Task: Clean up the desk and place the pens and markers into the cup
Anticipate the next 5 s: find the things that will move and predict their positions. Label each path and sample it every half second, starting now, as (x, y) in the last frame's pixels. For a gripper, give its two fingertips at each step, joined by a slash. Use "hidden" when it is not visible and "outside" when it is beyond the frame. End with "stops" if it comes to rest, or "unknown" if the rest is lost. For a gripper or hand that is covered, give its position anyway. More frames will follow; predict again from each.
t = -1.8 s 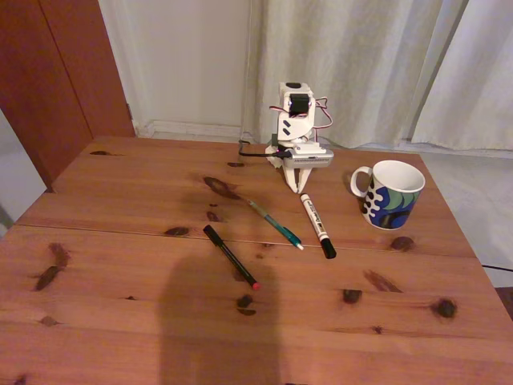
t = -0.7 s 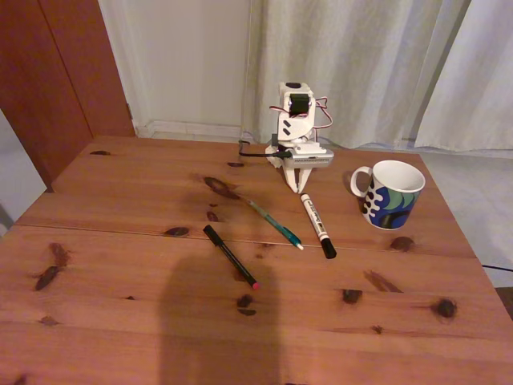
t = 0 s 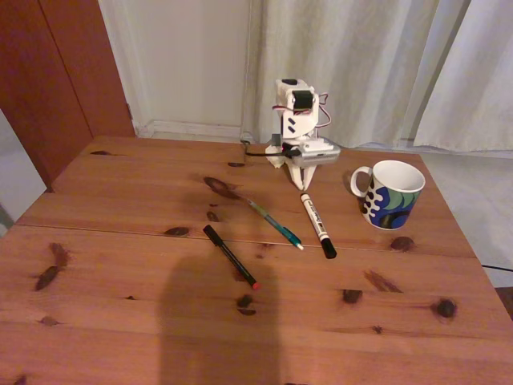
white marker with black cap: (318, 225) (318, 225) (318, 225) (318, 225) (318, 225) (318, 225) (318, 225) (318, 225) (319, 225) (323, 201) (326, 175)
gripper: (302, 188)/(302, 188) (309, 177)/(309, 177) (315, 197)/(315, 197) (319, 210)/(315, 210) (320, 210)/(308, 212) (323, 217)/(311, 219) (324, 219)/(312, 221) (320, 226)/(308, 229) (320, 226)/(317, 226) (323, 212)/(319, 212) (329, 185)/(324, 186)

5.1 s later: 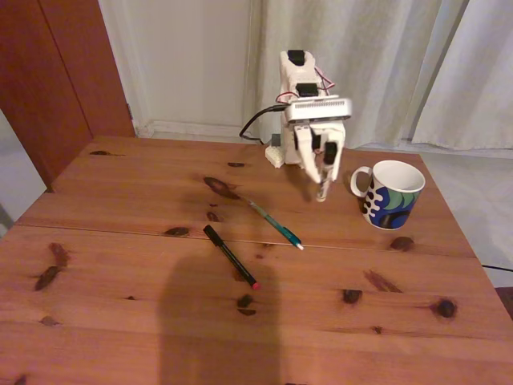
white marker with black cap: (326, 171) (382, 137) (410, 130) (412, 139) (402, 157) (406, 187) stops
gripper: (329, 181)/(323, 182) (385, 145)/(381, 147) (415, 136)/(411, 138) (418, 141)/(415, 142) (406, 160)/(402, 162) (407, 145)/(398, 148) (354, 199)/(343, 200) (288, 212)/(279, 213) (280, 219)/(271, 221) (274, 216)/(265, 218) (276, 212)/(267, 214)

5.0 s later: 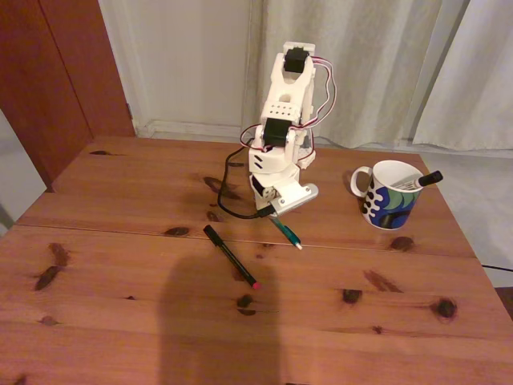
teal mechanical pencil: (278, 224) (278, 224) (277, 225) (289, 225) (327, 204) (364, 183) (402, 162) (400, 188) stops
gripper: (276, 212)/(267, 214) (275, 218)/(267, 220) (273, 219)/(271, 220) (291, 231)/(288, 231) (380, 171)/(376, 173) (411, 152)/(408, 154) (403, 169)/(401, 170) (399, 174)/(393, 178) (395, 155)/(386, 158) (302, 220)/(294, 220) (271, 242)/(271, 242)

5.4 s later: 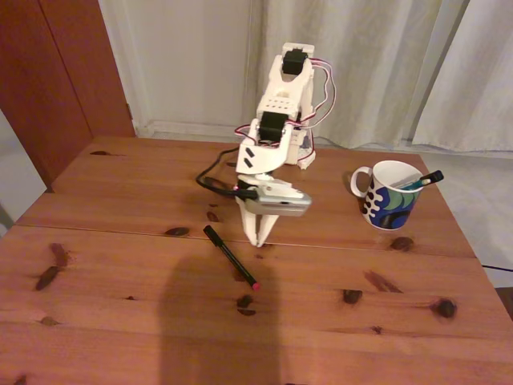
black pen with red end: (232, 257) (232, 257) (232, 257) (231, 257) (230, 257) (231, 257) (233, 256) (248, 246) (282, 224) (315, 202) (348, 180)
gripper: (258, 247)/(258, 247) (245, 253)/(226, 252) (235, 245)/(214, 246) (230, 242)/(211, 246) (227, 251)/(208, 254) (236, 252)/(219, 255) (236, 251)/(233, 251) (236, 249)/(233, 249) (250, 243)/(247, 243) (303, 217)/(300, 217) (374, 172)/(371, 173)

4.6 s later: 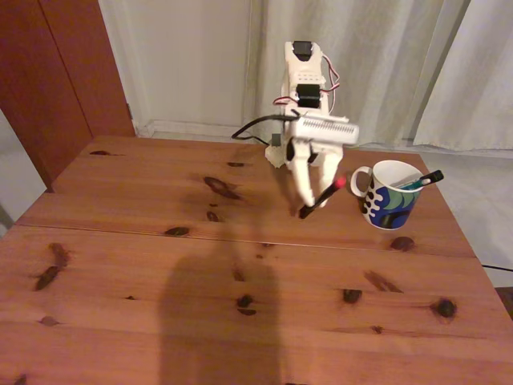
black pen with red end: (322, 198) (355, 175) (388, 152) (408, 139) (409, 139) (414, 138) (413, 141) (407, 158) (402, 188) stops
gripper: (316, 209)/(313, 209) (387, 163)/(384, 164) (409, 145)/(407, 146) (412, 146)/(410, 146) (414, 146)/(412, 146) (418, 144)/(417, 144) (413, 151)/(412, 151) (406, 164)/(402, 166) (403, 159)/(400, 159) (318, 191)/(318, 191) (299, 196)/(299, 196)

